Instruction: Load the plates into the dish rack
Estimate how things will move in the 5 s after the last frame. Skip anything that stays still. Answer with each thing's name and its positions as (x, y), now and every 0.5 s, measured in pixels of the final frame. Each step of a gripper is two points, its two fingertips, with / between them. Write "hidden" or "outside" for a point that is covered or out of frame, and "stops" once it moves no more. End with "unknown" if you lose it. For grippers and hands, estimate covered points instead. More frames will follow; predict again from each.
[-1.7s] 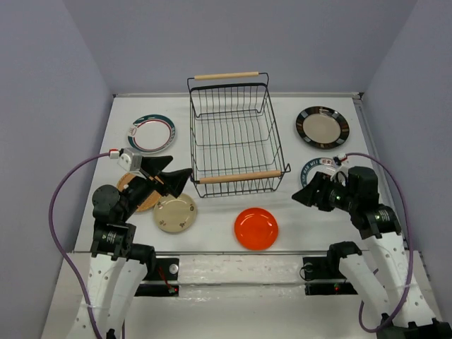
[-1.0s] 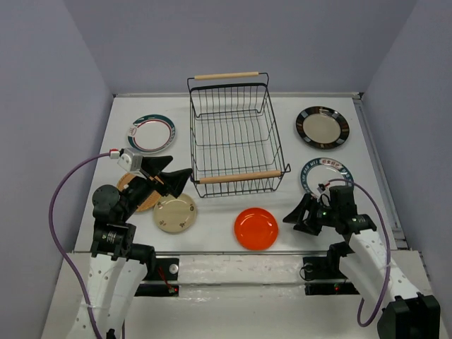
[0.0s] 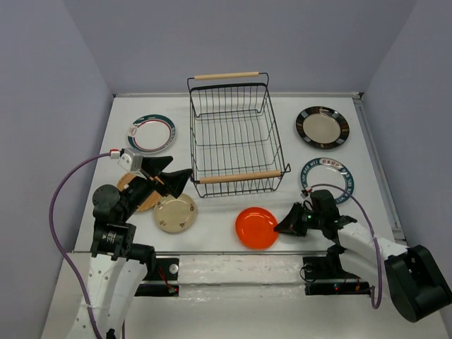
red-orange plate: (256, 228) (259, 188) (260, 138) (259, 105) (259, 114) stops
robot's right gripper: (274, 230)/(274, 230) (280, 199)/(280, 199) (279, 119)/(279, 119) (282, 109)/(282, 109) (274, 111)/(274, 111) (273, 111)/(273, 111) (263, 118)/(263, 118) (256, 125)/(262, 123) (254, 108)/(264, 107) (333, 141)/(341, 148) (351, 142)/(355, 152)

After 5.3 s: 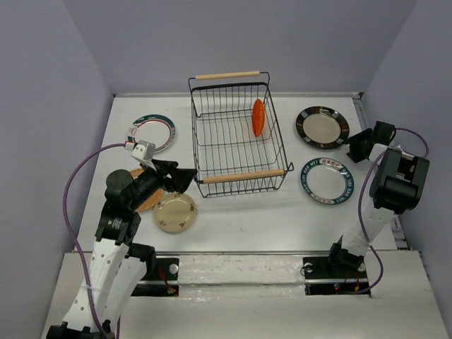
beige plate with dark striped rim: (322, 127) (320, 126) (320, 95) (288, 70) (243, 96) (248, 104) (250, 109) (252, 113) stops
robot's right gripper: (343, 142)/(347, 152) (332, 139)/(333, 142) (338, 130)/(338, 130) (315, 73)/(315, 73) (256, 88)/(256, 88) (263, 93)/(263, 93) (263, 100)/(263, 100) (259, 106)/(261, 106) (249, 102)/(268, 101) (257, 117)/(268, 115) (327, 158)/(335, 164)

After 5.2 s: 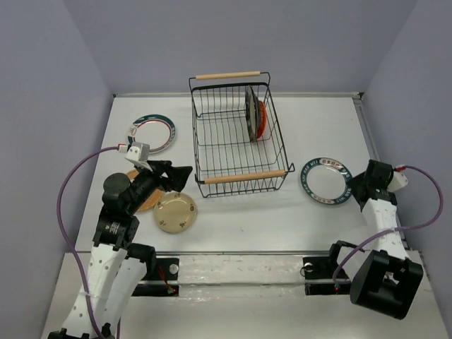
white plate with lettered teal rim: (327, 181) (327, 181) (330, 168) (355, 143) (288, 85) (237, 86) hidden (240, 114) stops
robot's right gripper: (352, 185)/(361, 199) (338, 191)/(345, 206) (333, 193)/(333, 193) (365, 160)/(365, 160) (295, 87)/(295, 87) (257, 89)/(257, 89) (255, 100)/(255, 100) (254, 110)/(254, 110) (253, 106)/(253, 106) (254, 118)/(254, 118) (256, 109)/(256, 109)

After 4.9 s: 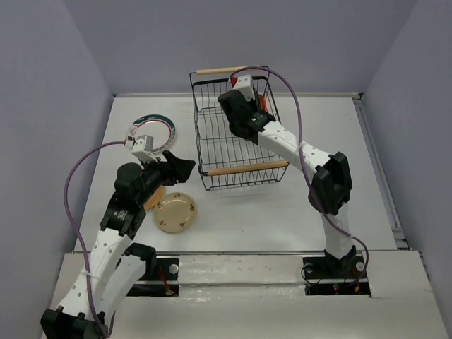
red-orange plate: (261, 112) (261, 112) (262, 113) (282, 133) (281, 129) (275, 124) stops
beige plate with dark striped rim: (252, 107) (252, 107) (254, 107) (275, 126) (273, 124) (267, 119) stops
white plate with lettered teal rim: (244, 113) (234, 111) (236, 115) (249, 116) (246, 117) (246, 117) (258, 119) (261, 120) (258, 121) stops
black wire dish rack with wooden handles: (239, 131) (239, 131) (241, 131) (254, 146) (257, 146) (257, 144) stops
robot's left gripper: (177, 162)/(194, 161) (180, 160)/(197, 155) (201, 162)/(208, 160) (204, 167)/(206, 167) (223, 182)/(229, 181) (222, 183)/(239, 181) (201, 169)/(222, 168) (179, 165)/(205, 167) (173, 167)/(200, 169) (172, 164)/(199, 165) (174, 162)/(200, 162)
robot's right gripper: (257, 112)/(257, 112) (245, 102)/(245, 102) (248, 107)/(248, 107) (263, 108)/(263, 108) (254, 112)/(254, 112) (252, 109)/(252, 109) (265, 103)/(265, 103) (270, 110)/(270, 110) (267, 112)/(267, 112) (256, 114)/(269, 112) (252, 113)/(269, 109)

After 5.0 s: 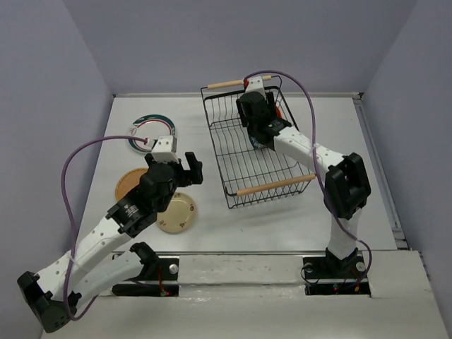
white plate with green and red rings: (151, 133) (151, 133) (151, 133) (152, 133) (156, 128) (151, 101) (176, 98) (217, 133) (223, 143) (239, 106) (253, 120)
robot's left gripper: (174, 162)/(199, 162) (138, 152)/(159, 140) (121, 151)/(134, 136) (127, 151)/(136, 139) (136, 133)/(136, 133) (122, 103)/(122, 103) (157, 109)/(157, 109) (184, 131)/(184, 131) (183, 144)/(196, 150) (153, 156)/(176, 158) (154, 157)/(177, 158)
robot's right gripper: (251, 113)/(269, 109) (255, 110)/(276, 106) (268, 149)/(286, 143) (273, 160)/(289, 152) (270, 161)/(285, 154) (262, 165)/(277, 158) (256, 156)/(269, 145) (240, 151)/(252, 140) (244, 139)/(244, 139) (261, 100)/(261, 100) (265, 112)/(265, 112)

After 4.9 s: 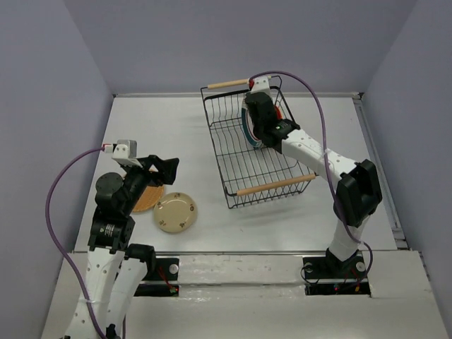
robot's left gripper: (154, 157)/(177, 158) (155, 157)/(178, 158) (155, 157)/(178, 158) (155, 157)/(178, 158) (155, 157)/(178, 158) (156, 158)/(178, 159) (156, 158)/(178, 159) (156, 158)/(178, 159) (153, 158)/(175, 158) (112, 166)/(135, 154) (92, 173)/(114, 155)
robot's right gripper: (265, 112)/(265, 112) (262, 111)/(262, 111) (258, 108)/(258, 108) (256, 108)/(256, 108) (252, 104)/(252, 104) (253, 109)/(253, 109) (258, 114)/(258, 114) (256, 115)/(256, 115) (242, 113)/(262, 108) (192, 143)/(192, 143) (150, 173)/(164, 166)

